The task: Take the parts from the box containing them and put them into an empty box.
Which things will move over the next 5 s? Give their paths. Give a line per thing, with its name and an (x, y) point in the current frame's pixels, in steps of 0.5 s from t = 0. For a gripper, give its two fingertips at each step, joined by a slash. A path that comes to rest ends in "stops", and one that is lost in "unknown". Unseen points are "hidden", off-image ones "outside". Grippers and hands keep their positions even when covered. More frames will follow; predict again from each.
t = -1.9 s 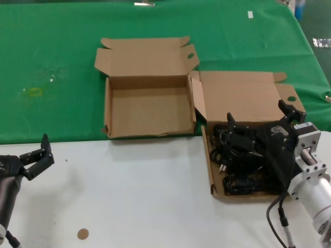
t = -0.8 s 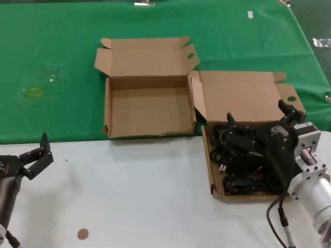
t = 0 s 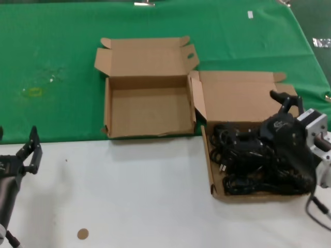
black bundled power cord: (257, 149) (257, 149) (257, 149) (257, 149) (257, 149) (258, 149) (258, 149) (245, 123) (188, 100) (149, 91) (146, 94)
robot's left gripper: (4, 131)/(34, 129) (12, 129)/(27, 128) (17, 128)/(23, 128) stops
robot's right gripper: (228, 125)/(271, 95) (243, 159)/(262, 109) (273, 177)/(273, 126) (268, 168)/(268, 122) (267, 168)/(266, 129) (264, 160)/(263, 139) (262, 156)/(262, 147) (253, 132)/(253, 125) (191, 103)/(192, 95) (147, 96)/(148, 88) (151, 94)/(151, 87)

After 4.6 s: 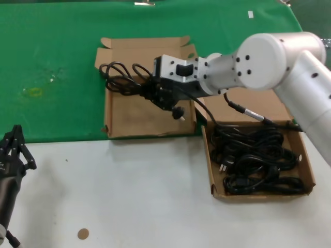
black bundled power cord: (142, 89) (146, 95) (151, 100) (153, 103) stops
robot's left gripper: (18, 128)/(22, 128) (18, 128)/(22, 128) (18, 128)/(22, 128) (18, 128)/(22, 128) (18, 128)/(22, 128) (15, 129)/(24, 128) (9, 130)/(30, 129) outside/(39, 131) outside/(45, 134) stops
robot's right gripper: (145, 94)/(146, 86) (152, 94)/(153, 87) (157, 95)/(158, 87) (153, 92)/(155, 77) (154, 89)/(159, 59) (148, 99)/(159, 54) (140, 104)/(161, 58) (147, 103)/(180, 63) (172, 103)/(213, 73) (210, 109)/(257, 91) (231, 116)/(281, 103)

